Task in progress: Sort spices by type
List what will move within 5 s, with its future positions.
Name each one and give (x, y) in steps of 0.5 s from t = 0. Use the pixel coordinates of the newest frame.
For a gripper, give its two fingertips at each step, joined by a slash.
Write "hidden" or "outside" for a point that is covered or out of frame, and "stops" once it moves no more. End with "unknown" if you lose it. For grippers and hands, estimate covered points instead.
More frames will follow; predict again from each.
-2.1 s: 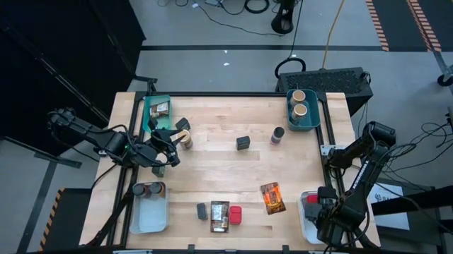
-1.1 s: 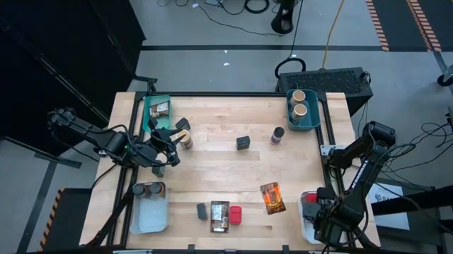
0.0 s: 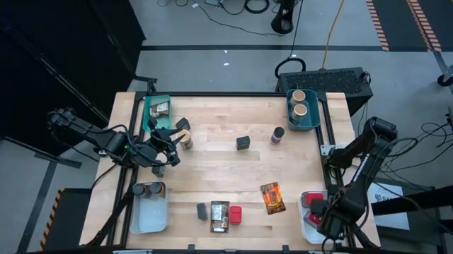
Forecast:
robot's right gripper: (334, 223)/(335, 208) (323, 222)/(327, 209) (310, 230)/(316, 221) (318, 241)/(318, 241) (322, 227)/(322, 227) (327, 221)/(327, 221) (331, 219)/(331, 219) (320, 209)/(320, 209) (316, 210)/(316, 210) (314, 211)/(314, 211) (313, 213)/(313, 213)

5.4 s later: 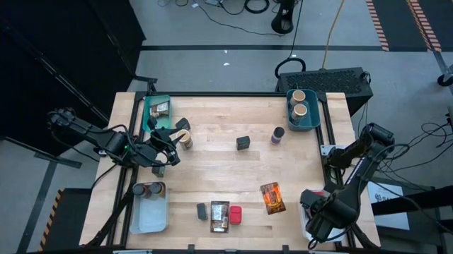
robot's right gripper: (321, 208)/(321, 208) (297, 181)/(297, 181) (272, 141)/(272, 141) (278, 122)/(278, 122) (282, 121)/(286, 118) (277, 128)/(287, 121) (274, 132)/(284, 124) (276, 128)/(287, 120) (273, 131)/(284, 123) (275, 134)/(285, 126) (274, 137)/(283, 131)

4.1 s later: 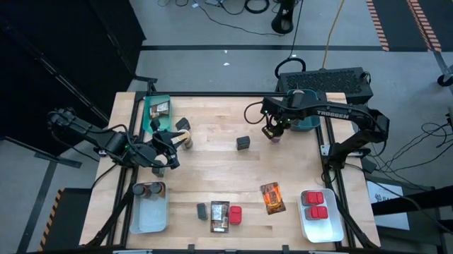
purple spice bottle with black cap: (277, 135) (277, 135) (276, 134) (266, 132) (246, 141) (232, 147) (228, 146) (226, 146) (226, 146) (226, 146) (228, 153)
robot's left gripper: (185, 133)/(188, 138) (185, 133)/(188, 138) (185, 133)/(188, 138) (190, 139)/(192, 144) (208, 149)/(209, 154) (216, 154)/(218, 161) (219, 144)/(223, 156) (221, 141)/(226, 152) (223, 139)/(228, 152) (223, 141)/(227, 151) (227, 147)/(229, 156)
robot's right gripper: (273, 131)/(284, 123) (274, 134)/(284, 127) (273, 136)/(281, 131) (268, 130)/(274, 125) (246, 144)/(251, 136) (233, 150)/(238, 142) (230, 149)/(235, 141) (229, 149)/(233, 140) (227, 149)/(231, 141) (225, 150)/(230, 141) (233, 150)/(240, 133)

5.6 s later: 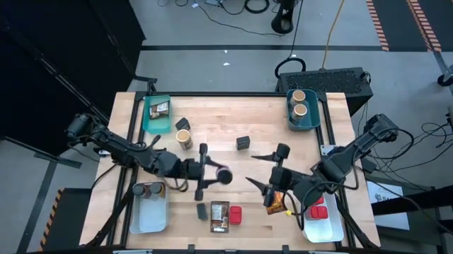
purple spice bottle with black cap: (224, 175) (214, 179) (216, 171) (220, 166) (224, 165) (225, 165) (229, 161) (233, 154) (240, 149) (242, 147) (243, 146)
robot's left gripper: (228, 170)/(227, 180) (220, 174)/(219, 185) (222, 163)/(222, 174) (225, 159)/(225, 169) (231, 161)/(231, 172) (231, 160)/(231, 171) (230, 159)/(231, 171) (227, 154)/(230, 171) (216, 142)/(223, 159) (221, 145)/(226, 163) (225, 143)/(231, 161)
robot's right gripper: (246, 175)/(252, 157) (241, 190)/(243, 170) (231, 184)/(232, 165) (227, 177)/(228, 158) (223, 177)/(225, 157) (223, 172)/(224, 157) (223, 167)/(223, 159) (224, 162)/(225, 155) (238, 151)/(241, 145) (239, 148)/(241, 142) (239, 147)/(241, 142)

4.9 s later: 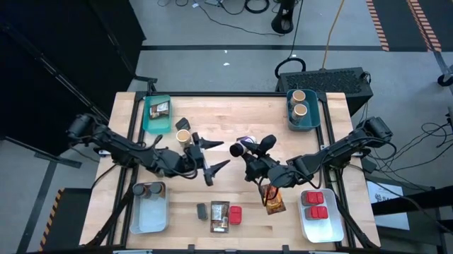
purple spice bottle with black cap: (243, 146) (243, 146) (243, 146) (243, 146) (239, 145) (222, 145) (204, 166) (186, 183) (173, 193) hidden hidden
robot's left gripper: (224, 144)/(230, 161) (230, 142)/(237, 160) (237, 140)/(243, 158) (240, 141)/(245, 157) (237, 142)/(242, 154) (215, 136)/(221, 147) (201, 156)/(205, 168) (179, 177)/(178, 188) (172, 183)/(174, 192) (165, 185)/(169, 195) (147, 195)/(148, 208)

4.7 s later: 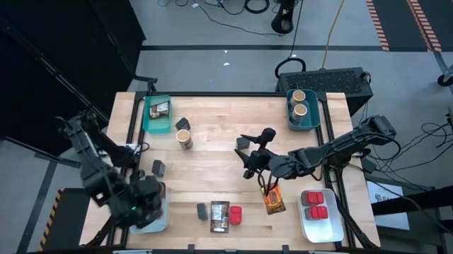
robot's left gripper: (156, 197)/(159, 208) (149, 196)/(149, 208) (155, 198)/(156, 210) (151, 198)/(153, 210) (155, 196)/(157, 207) (157, 195)/(159, 206) (158, 193)/(161, 204) (156, 192)/(160, 203) (156, 192)/(160, 203) (156, 192)/(160, 204) (151, 192)/(156, 209)

